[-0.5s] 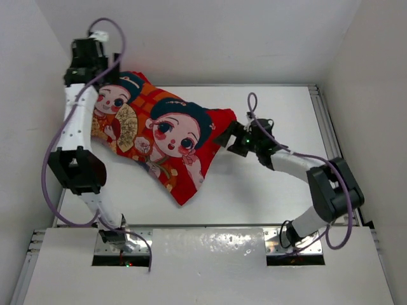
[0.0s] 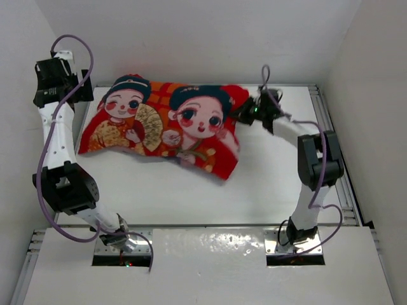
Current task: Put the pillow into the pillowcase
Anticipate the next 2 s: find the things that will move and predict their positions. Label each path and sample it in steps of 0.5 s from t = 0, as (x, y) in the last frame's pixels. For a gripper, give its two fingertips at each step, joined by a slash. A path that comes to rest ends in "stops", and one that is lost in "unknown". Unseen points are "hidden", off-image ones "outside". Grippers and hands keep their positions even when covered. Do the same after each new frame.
red cartoon-print pillowcase with pillow: (169, 124) (177, 112) stops
robot's left gripper: (60, 95)/(88, 93) (64, 97)/(92, 96) (64, 96)/(91, 94) (72, 119)/(99, 117) (71, 147)/(97, 143)
robot's right gripper: (228, 115)/(229, 115) (236, 113)/(237, 113) (251, 99)/(264, 111) (278, 152)/(299, 164) (285, 167)/(307, 179)

